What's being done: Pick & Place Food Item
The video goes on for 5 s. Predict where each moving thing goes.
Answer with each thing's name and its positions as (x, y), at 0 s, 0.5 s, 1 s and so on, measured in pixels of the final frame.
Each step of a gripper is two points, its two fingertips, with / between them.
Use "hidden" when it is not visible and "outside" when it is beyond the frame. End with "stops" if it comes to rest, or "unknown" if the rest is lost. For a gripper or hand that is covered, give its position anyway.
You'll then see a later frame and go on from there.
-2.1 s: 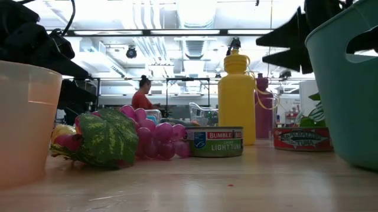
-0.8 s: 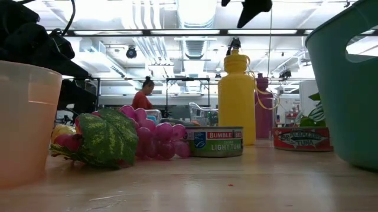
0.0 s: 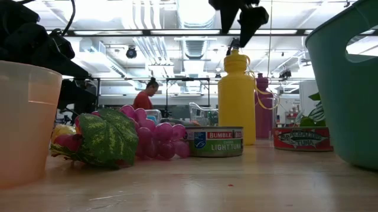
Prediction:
robot's right gripper: (224, 35)/(241, 49) (225, 49)/(242, 61) (225, 56)/(241, 66) (224, 57)/(241, 67) (225, 57)/(241, 68) (223, 56)/(239, 68) (224, 57)/(239, 68) (226, 59)/(235, 66) (226, 61)/(235, 68) (226, 62)/(235, 68) (227, 62)/(238, 71)

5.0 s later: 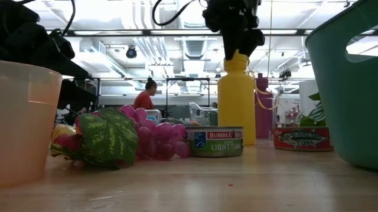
yellow water bottle: (236, 101) (236, 101) (235, 101) (233, 84) (232, 66) (232, 54) (239, 65) (251, 82) (254, 91) (256, 97) (256, 101)
robot's right gripper: (227, 62)/(238, 71) (229, 65)/(237, 72) (227, 64)/(235, 70) (228, 33)/(233, 39) (227, 24)/(231, 28) (231, 28)/(236, 31) (236, 42)/(241, 44) (243, 57)/(248, 58) (250, 64)/(255, 67) (250, 73)/(255, 76) (253, 77)/(258, 80)

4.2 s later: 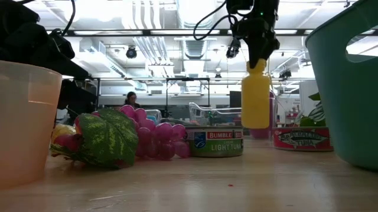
yellow water bottle: (256, 95) (256, 99) (257, 103) (257, 106) stops
robot's right gripper: (251, 68)/(256, 71) (253, 77)/(258, 79) (251, 76)/(258, 80) (250, 74)/(258, 79) (252, 59)/(261, 66) (250, 17)/(256, 29) (268, 2)/(271, 19) outside/(291, 15) stops

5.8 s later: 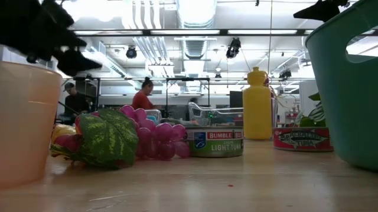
robot's left gripper: (99, 58)/(82, 35) (104, 46)/(107, 32) (102, 70)/(112, 61) (99, 86)/(111, 78) (101, 91)/(112, 80) (106, 102)/(114, 91) (106, 101)/(111, 93) (109, 102)/(114, 93) (105, 108)/(111, 100) (108, 113)/(112, 109) (112, 117)/(115, 114)

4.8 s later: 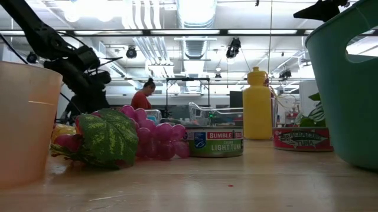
robot's left gripper: (110, 116)/(113, 113) (109, 119)/(112, 116) (100, 121)/(101, 118) (94, 130)/(96, 128) (100, 127)/(104, 123) (103, 126)/(108, 121) (100, 130)/(107, 123) (101, 130)/(108, 122) (101, 130)/(110, 121) stops

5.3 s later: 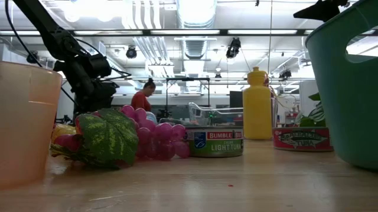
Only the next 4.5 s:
blue water bottle: (126, 125) (126, 125) (126, 125) (126, 125) (126, 124) (124, 98) (130, 75) (146, 66) (164, 58) (165, 63)
robot's left gripper: (104, 128)/(113, 122) (102, 129)/(111, 124) (103, 128)/(109, 125) (103, 128)/(109, 125) (99, 125)/(105, 121) (96, 93)/(103, 88) (107, 58)/(118, 48) (130, 39)/(141, 30) (141, 39)/(151, 29) (146, 49)/(157, 40)

